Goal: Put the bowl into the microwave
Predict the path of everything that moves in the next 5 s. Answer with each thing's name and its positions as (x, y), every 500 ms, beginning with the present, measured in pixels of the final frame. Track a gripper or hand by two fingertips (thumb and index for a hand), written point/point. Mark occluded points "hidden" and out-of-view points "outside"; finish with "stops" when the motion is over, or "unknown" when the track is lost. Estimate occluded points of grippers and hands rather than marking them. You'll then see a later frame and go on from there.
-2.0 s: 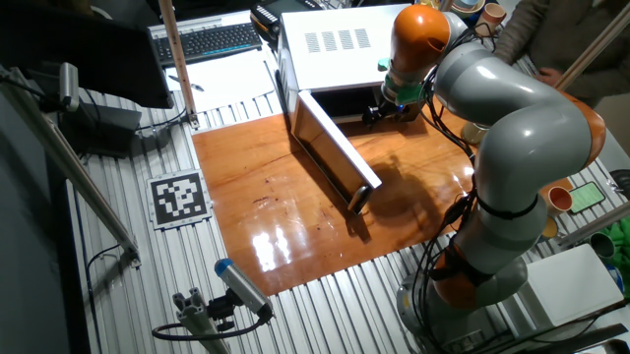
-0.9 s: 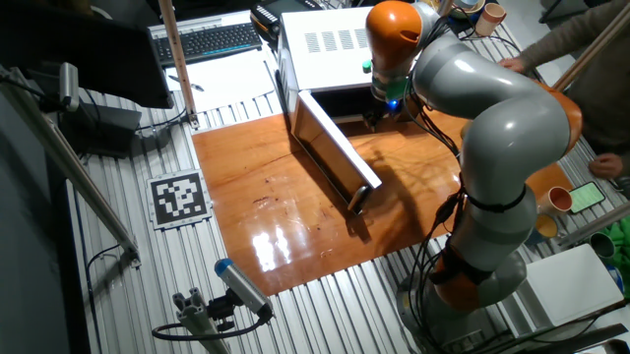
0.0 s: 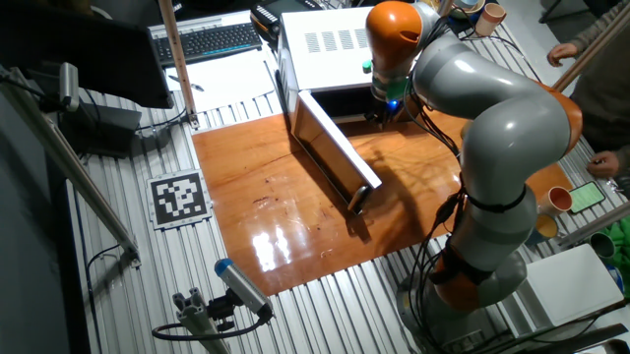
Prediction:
hand on the left: (560, 65)/(550, 64) (538, 69)/(528, 66) (511, 63)/(501, 60) (498, 62)/(489, 57) (493, 63)/(485, 61) (492, 63)/(485, 61) (491, 64)/(483, 62) outside outside (420, 134)/(409, 145) (396, 145)/(382, 156)
hand on the right: (593, 158)/(587, 165) (593, 158)/(587, 165) (593, 157)/(587, 164) (593, 153)/(587, 162) outside outside (589, 122)/(585, 133) (562, 60)/(558, 69) outside outside outside
gripper: (381, 126)/(381, 126) (381, 126)/(381, 126) (381, 126)/(381, 126) (382, 126)/(382, 126) (381, 125)/(381, 125) (381, 126)/(381, 126) (377, 124)/(378, 123) (387, 113)/(387, 113) (394, 102)/(394, 102) (397, 94)/(397, 94) (393, 99)/(393, 99)

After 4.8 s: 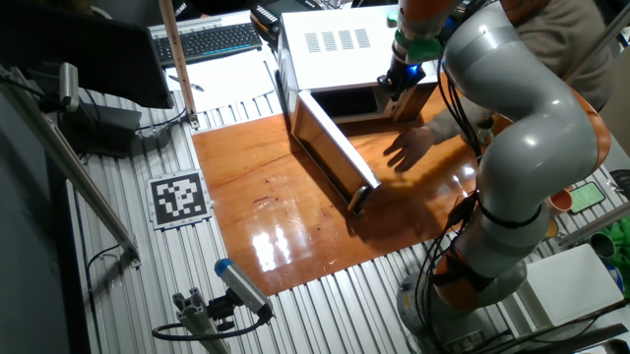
white microwave: (349, 87) (350, 86) (352, 80) (354, 70) stops
hand on the left: (397, 144)/(383, 154) (395, 146)/(381, 158) (402, 126)/(392, 139) (415, 87)/(401, 106) (417, 78)/(401, 94) (414, 87)/(402, 96) (413, 89)/(404, 97) (414, 89)/(406, 94) (408, 94)/(399, 102) (424, 88)/(417, 94) outside

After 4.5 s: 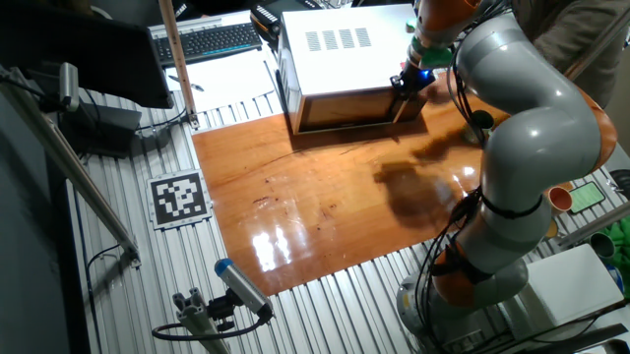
hand on the left: (424, 88)/(417, 94) outside outside outside outside (585, 86)/(578, 85) outside outside outside outside outside
hand on the right: outside outside outside (587, 154)/(581, 164) (583, 149)/(575, 158) (580, 146)/(572, 152) (583, 146)/(575, 152) (585, 148)/(577, 156) outside outside (587, 146)/(581, 155)
gripper: (403, 98)/(403, 98) (406, 100)/(406, 100) (406, 100)/(406, 100) (403, 99)/(410, 99) (402, 94)/(417, 93) (400, 96)/(415, 95) (395, 97)/(415, 96) (392, 98)/(412, 98) (390, 99)/(410, 98) (394, 100)/(405, 99) (394, 102)/(403, 100)

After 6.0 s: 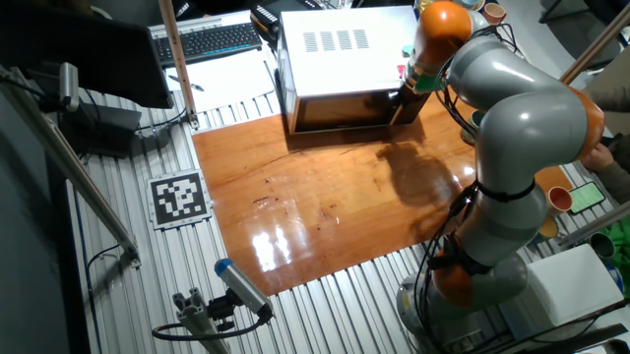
gripper: (393, 108)/(402, 107) (394, 111)/(399, 110) (395, 114)/(395, 114) (394, 116)/(394, 116) (391, 115)/(396, 114) (394, 104)/(409, 103) (397, 98)/(418, 96) (400, 95)/(421, 93) (399, 94)/(420, 92) (396, 96)/(416, 94) (396, 98)/(415, 97)

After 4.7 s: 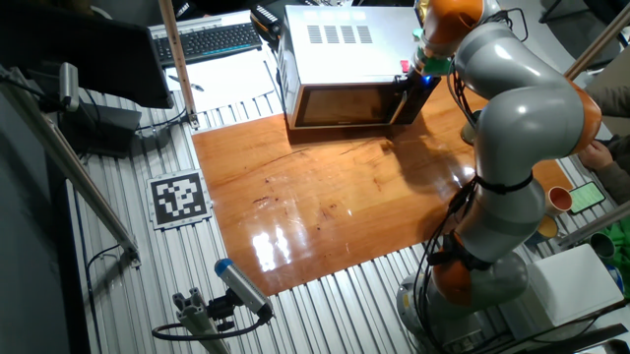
gripper: (396, 96)/(416, 95) (395, 99)/(415, 97) (394, 100)/(413, 98) (393, 101)/(412, 100) (392, 102)/(411, 101) (391, 103)/(410, 103) (393, 104)/(407, 103) stops

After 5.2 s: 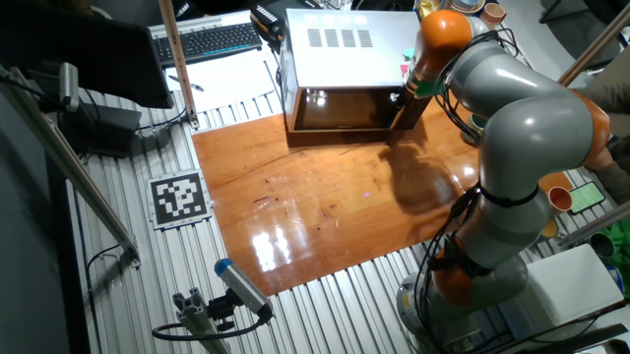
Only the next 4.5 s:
white microwave: (355, 70) (353, 73) (352, 75) (352, 75) (348, 78) (348, 81) stops
gripper: (398, 107)/(403, 106) (397, 111)/(401, 110) (397, 111)/(401, 110) (396, 111)/(401, 110) (394, 113)/(398, 112) (392, 115)/(397, 114) (391, 118)/(396, 118) (389, 122)/(394, 122) stops

